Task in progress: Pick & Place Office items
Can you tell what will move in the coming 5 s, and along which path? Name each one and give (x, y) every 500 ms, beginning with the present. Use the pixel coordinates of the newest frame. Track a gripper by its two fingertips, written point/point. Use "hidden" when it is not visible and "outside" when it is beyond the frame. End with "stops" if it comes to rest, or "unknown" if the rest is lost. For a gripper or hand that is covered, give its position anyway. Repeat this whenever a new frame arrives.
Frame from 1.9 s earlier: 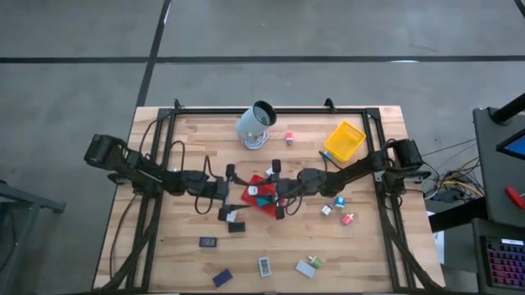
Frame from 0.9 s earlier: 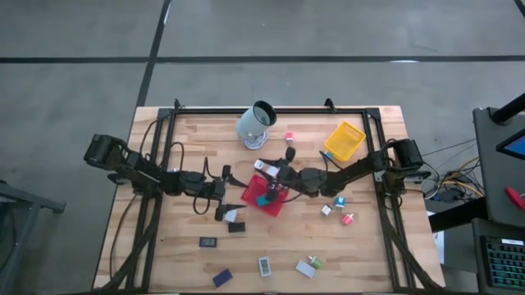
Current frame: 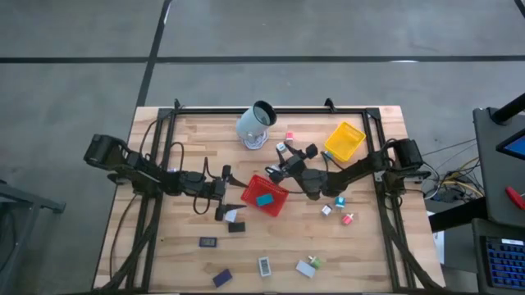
white and black small block: (281, 147) (296, 141) (317, 136) (338, 132) (341, 131) (341, 132) (340, 134) hidden hidden hidden hidden
robot's right gripper: (278, 146)/(284, 143) (294, 140)/(299, 138) (314, 135)/(320, 133) (336, 131)/(342, 130) (337, 130)/(343, 129) (335, 130)/(341, 128) (336, 134)/(341, 133) (337, 138)/(342, 136) (340, 140)/(344, 138) stops

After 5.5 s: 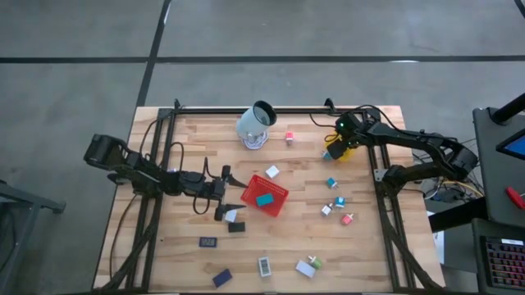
robot's right gripper: (337, 145)/(343, 141) (336, 141)/(342, 137) (333, 143)/(338, 139) (330, 158)/(334, 154) (332, 171)/(337, 165) (332, 185)/(336, 179) (331, 185)/(336, 179) (328, 186)/(333, 181) (329, 188)/(333, 182) (329, 188)/(332, 185) (330, 188)/(330, 188)

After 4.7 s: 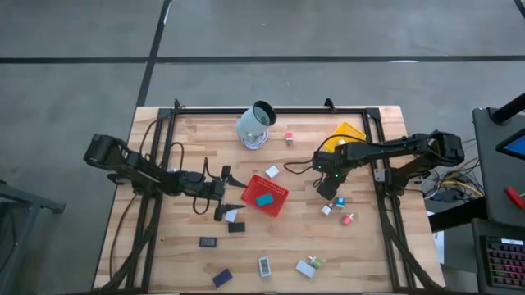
robot's right gripper: (330, 187)/(330, 187) (328, 187)/(328, 187) (326, 187)/(327, 184) (330, 189)/(331, 187) (328, 196)/(334, 189) (320, 197)/(331, 189) (321, 199)/(333, 192) (320, 202)/(330, 195) (320, 202)/(328, 196) stops

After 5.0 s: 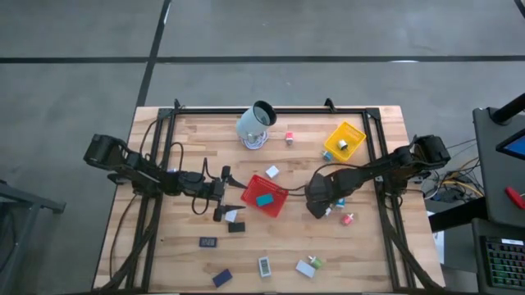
blue and white small block: hidden hidden hidden (294, 176) (299, 166) (308, 150) (319, 141) (328, 136) (332, 136) (336, 137) (339, 134)
robot's right gripper: (321, 201)/(325, 197) (308, 195)/(312, 190) (291, 184)/(294, 179) (290, 181)/(292, 175) (295, 170)/(298, 165) (303, 152)/(307, 148) (314, 140)/(320, 138) (326, 137)/(332, 136) (327, 138)/(333, 136) (332, 138)/(338, 137) (333, 136)/(339, 135)

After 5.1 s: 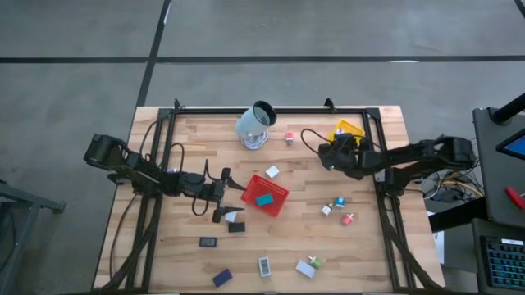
robot's right gripper: (335, 135)/(341, 135) (337, 140)/(343, 139) (340, 140)/(346, 138) (343, 141)/(348, 138) (344, 142)/(349, 139) (342, 146)/(347, 143) (337, 143)/(342, 140) (337, 145)/(344, 140) (338, 139)/(344, 135) (323, 129)/(329, 124) (305, 143)/(309, 135)

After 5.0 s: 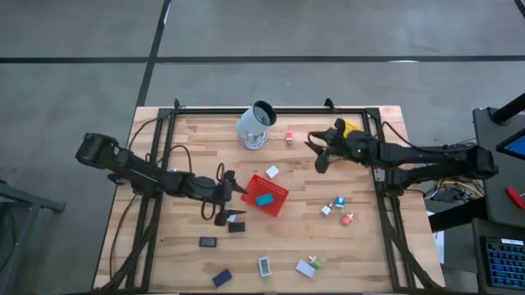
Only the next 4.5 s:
dark blue labeled eraser: (208, 242) (208, 242) (208, 242) (208, 242) hidden hidden hidden hidden hidden (224, 229)
robot's left gripper: (249, 194)/(246, 213) (233, 204)/(231, 223) (213, 211)/(213, 229) (207, 223)/(207, 242) (209, 229)/(208, 248) (210, 233)/(210, 252) (210, 232)/(210, 250) (210, 236)/(210, 244) (212, 236)/(211, 243) (225, 227)/(225, 235)
robot's right gripper: (305, 143)/(309, 135) (306, 162)/(309, 153) (311, 174)/(313, 164) (311, 175)/(313, 165) stops

